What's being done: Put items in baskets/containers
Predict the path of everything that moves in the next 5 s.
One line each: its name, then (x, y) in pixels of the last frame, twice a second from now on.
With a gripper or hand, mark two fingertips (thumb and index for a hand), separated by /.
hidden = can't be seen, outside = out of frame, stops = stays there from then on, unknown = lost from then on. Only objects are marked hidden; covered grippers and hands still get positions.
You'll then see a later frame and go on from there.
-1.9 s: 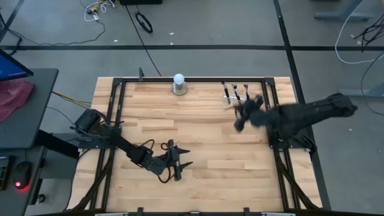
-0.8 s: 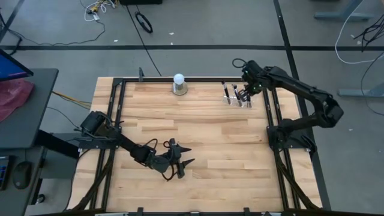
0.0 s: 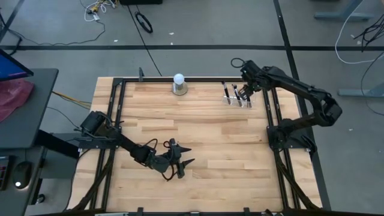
slim black makeup brush: (179, 154) (179, 154) (179, 154) (179, 153) (179, 152) (180, 151) (182, 145) (184, 139) (184, 140) (185, 142) (195, 151)
robot's left gripper: (192, 150)/(195, 159) (192, 150)/(195, 160) (180, 155)/(184, 165) (177, 148)/(183, 155) (177, 143)/(181, 149) (182, 141)/(183, 143) (189, 135)/(190, 136) (189, 135)/(191, 138) (183, 140)/(185, 144) (184, 143)/(184, 143) (199, 148)/(199, 149)
robot's right gripper: (248, 90)/(254, 86) (242, 97)/(246, 93) (221, 154)/(221, 150) (218, 163)/(218, 160) (218, 163)/(217, 160) (218, 163)/(217, 160) (218, 163)/(217, 160) (218, 163)/(217, 160) (218, 163)/(217, 160) (218, 163)/(217, 160) (214, 165)/(214, 160)

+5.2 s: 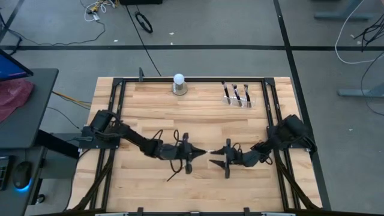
slim black makeup brush: (202, 152) (204, 158) (204, 159) (204, 159) (223, 131) (231, 100) (229, 96) stops
robot's left gripper: (205, 153)/(205, 154) (208, 159)/(208, 159) (208, 158)/(208, 159) (208, 158)/(208, 159) (203, 152)/(204, 160) (202, 150)/(204, 158) (202, 150)/(204, 158) (202, 150)/(204, 158) (196, 158)/(197, 166) (174, 171)/(176, 180) (173, 167)/(176, 173)
robot's right gripper: (209, 160)/(210, 153) (211, 165)/(211, 158) (210, 162)/(210, 159) (210, 161)/(210, 160) (225, 134)/(225, 134) (235, 93)/(235, 93) (230, 95)/(230, 94) (225, 91)/(227, 89) (219, 98)/(221, 94) (219, 154)/(219, 151) (217, 157)/(217, 155)

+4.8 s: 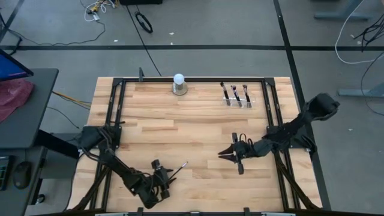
black brush with silver ferrule: (177, 172) (177, 170) (178, 166) (185, 153) (191, 154) (197, 155) (201, 156) (202, 155) (203, 153) (209, 145) (238, 110)
human hand: outside outside (64, 39)/(62, 44) (92, 43)/(89, 47) (134, 32)/(131, 36) (176, 20)/(172, 24) (209, 11)/(205, 15) outside outside outside outside
robot's left gripper: (174, 169)/(176, 177) (175, 164)/(176, 167) (179, 160)/(180, 160) (189, 153)/(189, 154) (203, 153)/(203, 154) (204, 155)/(204, 156) (204, 155)/(204, 156) (204, 155)/(204, 156) (204, 155)/(204, 157) (203, 152)/(204, 161) (201, 152)/(203, 162)
robot's right gripper: (218, 156)/(218, 154) (217, 157)/(216, 155) (217, 157)/(216, 155) (217, 158)/(217, 156) (209, 161)/(209, 153) (204, 160)/(205, 152) (212, 160)/(212, 151) (209, 162)/(208, 154) (207, 156)/(207, 155) (211, 148)/(211, 147) (242, 103)/(242, 102)

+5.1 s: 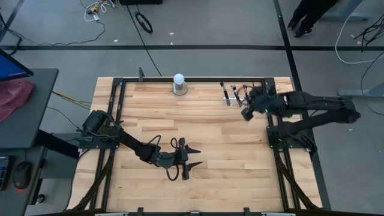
black brush with silver ferrule: (244, 103) (241, 96) (239, 97) stops
robot's left gripper: (201, 152)/(203, 162) (201, 152)/(203, 161) (201, 152)/(203, 161) (201, 152)/(203, 161) (201, 152)/(203, 161) (201, 150)/(203, 159) (195, 137)/(198, 145) (165, 123)/(165, 125) (152, 123)/(152, 123) (149, 124)/(149, 124) (151, 127)/(151, 128)
robot's right gripper: (245, 98)/(246, 98) (241, 90)/(241, 90) (238, 92)/(238, 92) (235, 91)/(239, 88) (236, 106)/(238, 103) (233, 129)/(233, 129) (236, 133)/(236, 133) stops

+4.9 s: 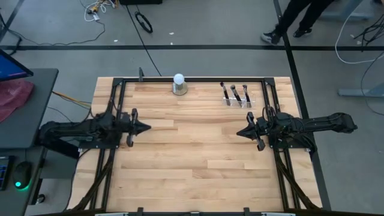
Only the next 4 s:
human hand: outside outside outside (241, 10)/(245, 13) (199, 26)/(203, 29) (148, 36)/(154, 38) (98, 47)/(105, 47) outside (1, 180)/(11, 169)

